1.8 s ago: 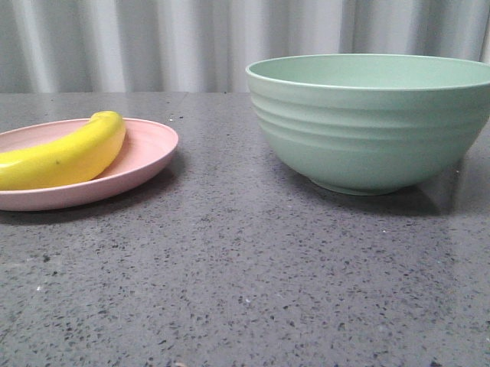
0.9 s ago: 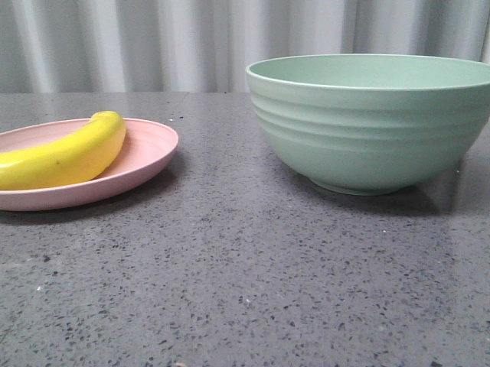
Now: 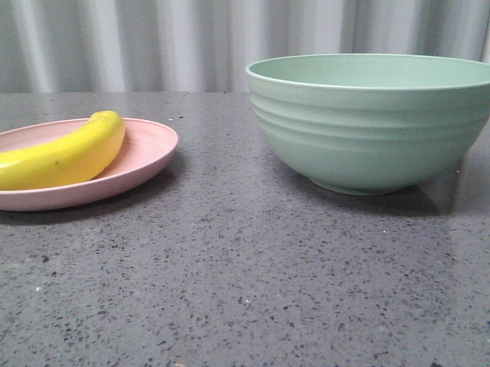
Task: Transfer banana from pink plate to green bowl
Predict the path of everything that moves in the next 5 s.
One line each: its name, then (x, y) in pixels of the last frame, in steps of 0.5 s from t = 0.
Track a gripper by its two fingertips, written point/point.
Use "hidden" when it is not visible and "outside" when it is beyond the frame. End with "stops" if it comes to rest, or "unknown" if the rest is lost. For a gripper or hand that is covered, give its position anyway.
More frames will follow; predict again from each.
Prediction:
yellow banana: (60, 158) (60, 158) (60, 158) (60, 158) (60, 158) (60, 158) (60, 158) (60, 158) (52, 156) (43, 155) (69, 109)
left black gripper: outside outside outside outside outside outside outside (62, 112)/(15, 110) (70, 141)/(18, 134) (75, 165)/(31, 154) (111, 127)/(68, 113)

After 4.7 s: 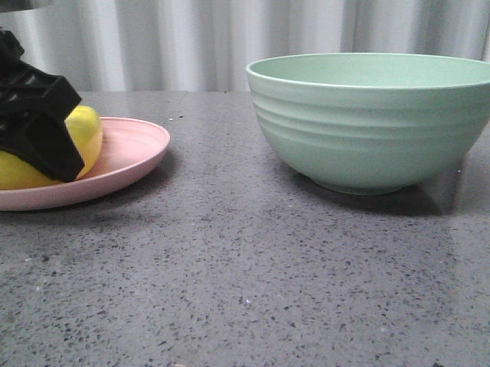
yellow banana: (40, 154) (88, 78) (204, 46) (216, 52) (218, 74) (231, 15) (348, 59) (371, 84) (355, 97) (351, 99) (351, 99)
left black gripper: (77, 175)/(37, 162) (133, 95)/(89, 81) (266, 69)/(220, 52) (280, 78)/(236, 60) (296, 70)/(222, 47) outside outside outside outside outside outside
right black gripper: outside outside outside (295, 34)/(331, 49) (295, 19)/(332, 28) outside (339, 18)/(395, 9) (336, 48)/(398, 33) (333, 43)/(390, 39) outside outside

